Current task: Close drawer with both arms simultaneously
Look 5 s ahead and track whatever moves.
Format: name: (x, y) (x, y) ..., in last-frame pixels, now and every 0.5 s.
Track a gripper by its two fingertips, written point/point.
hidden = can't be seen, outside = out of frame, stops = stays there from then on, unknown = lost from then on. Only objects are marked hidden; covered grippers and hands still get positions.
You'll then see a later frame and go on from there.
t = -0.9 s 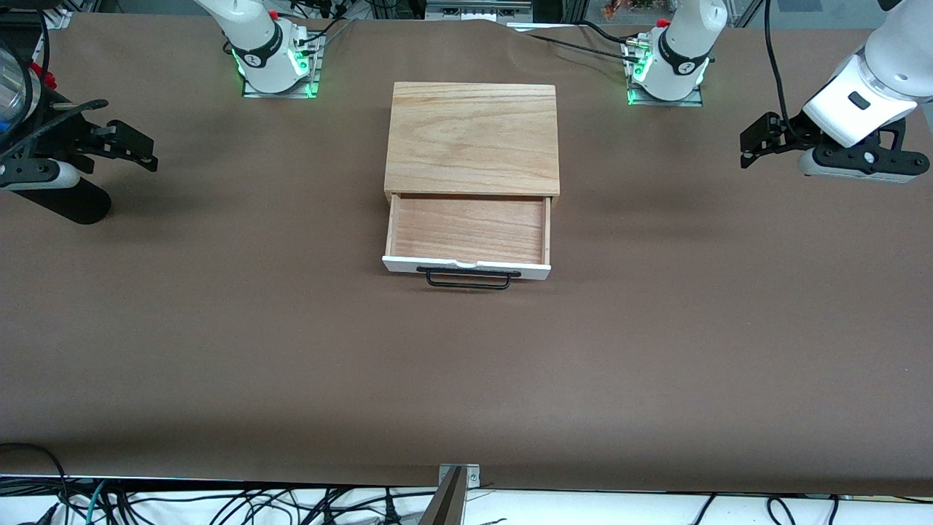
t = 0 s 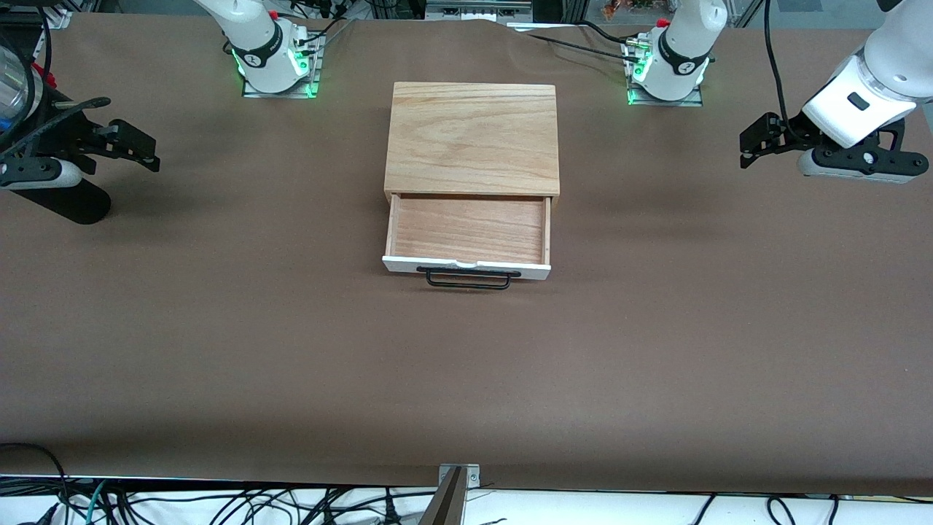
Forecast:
wooden drawer with white front: (468, 235) (468, 235) (468, 235) (468, 235) (468, 235) (468, 235) (468, 235) (468, 235) (469, 232) (471, 225) (472, 201)
robot's left gripper: (743, 163)/(802, 169) (743, 163)/(801, 169) (737, 168)/(794, 174) (735, 167)/(792, 174) (735, 167)/(792, 174) (694, 169)/(743, 180) (587, 251)/(628, 263) (527, 292)/(566, 304) (504, 274)/(541, 287) (509, 266)/(545, 277) (513, 235)/(549, 246)
robot's right gripper: (96, 169)/(154, 166) (100, 169)/(158, 166) (101, 169)/(159, 166) (111, 174)/(168, 169) (132, 191)/(186, 185) (207, 250)/(253, 241) (284, 300)/(323, 293) (362, 295)/(399, 286) (381, 286)/(416, 278) (390, 274)/(424, 266) (393, 257)/(427, 249)

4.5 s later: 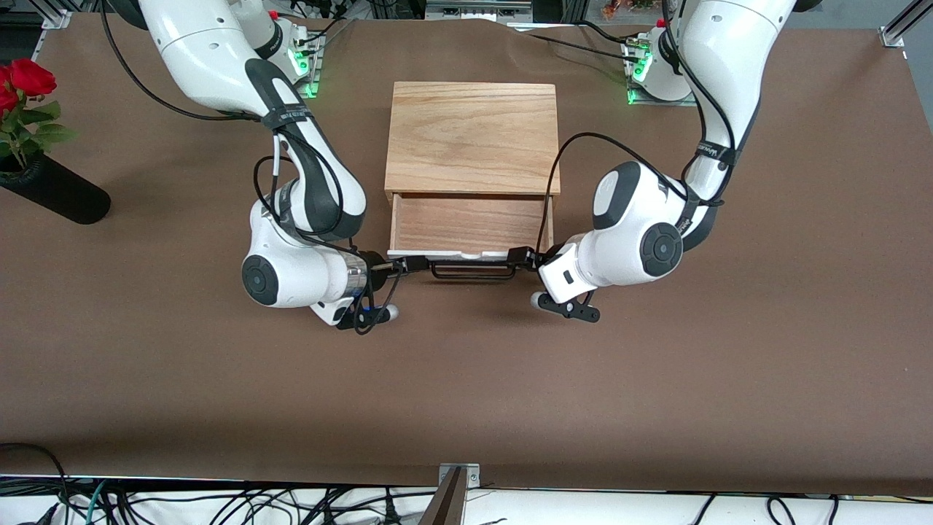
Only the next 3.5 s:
wooden drawer with white front: (471, 225) (472, 199) (473, 174) (474, 165) stops
robot's left gripper: (510, 263)/(546, 275) (513, 229)/(549, 240) (518, 197)/(553, 210) (519, 196)/(554, 209) (525, 199)/(560, 212) (608, 239)/(651, 252) (710, 227)/(769, 237) (769, 187)/(829, 190)
robot's right gripper: (391, 273)/(425, 265) (392, 255)/(426, 248) (387, 226)/(421, 218) (392, 208)/(425, 201) (372, 221)/(405, 214) (344, 243)/(377, 237) (299, 252)/(335, 247) (163, 216)/(213, 208)

